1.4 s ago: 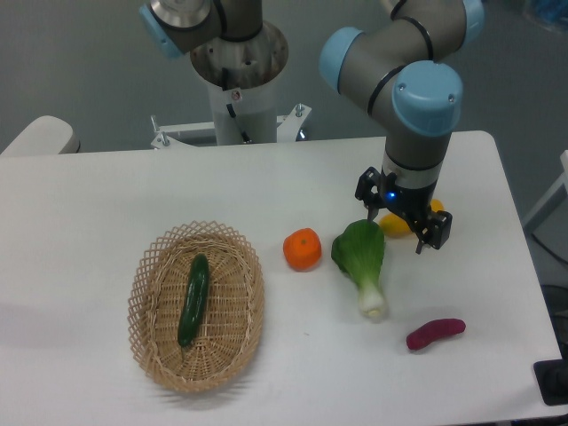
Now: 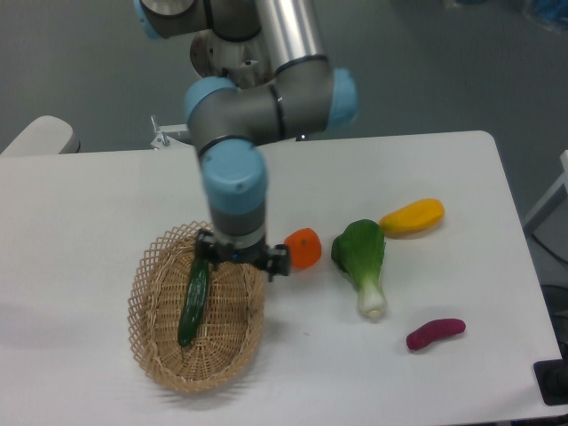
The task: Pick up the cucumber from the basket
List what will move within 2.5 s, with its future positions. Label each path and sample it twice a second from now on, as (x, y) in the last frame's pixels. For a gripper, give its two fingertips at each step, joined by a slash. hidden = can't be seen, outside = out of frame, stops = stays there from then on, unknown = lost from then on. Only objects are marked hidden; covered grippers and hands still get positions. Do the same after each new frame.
green cucumber: (193, 300) (193, 300) (197, 301) (213, 304) (228, 307) (295, 298)
black two-finger gripper: (214, 270)/(271, 280) (173, 287)/(226, 295) (172, 294)/(218, 303) (195, 295)/(230, 303) (219, 297)/(242, 303) (288, 289)/(307, 296)

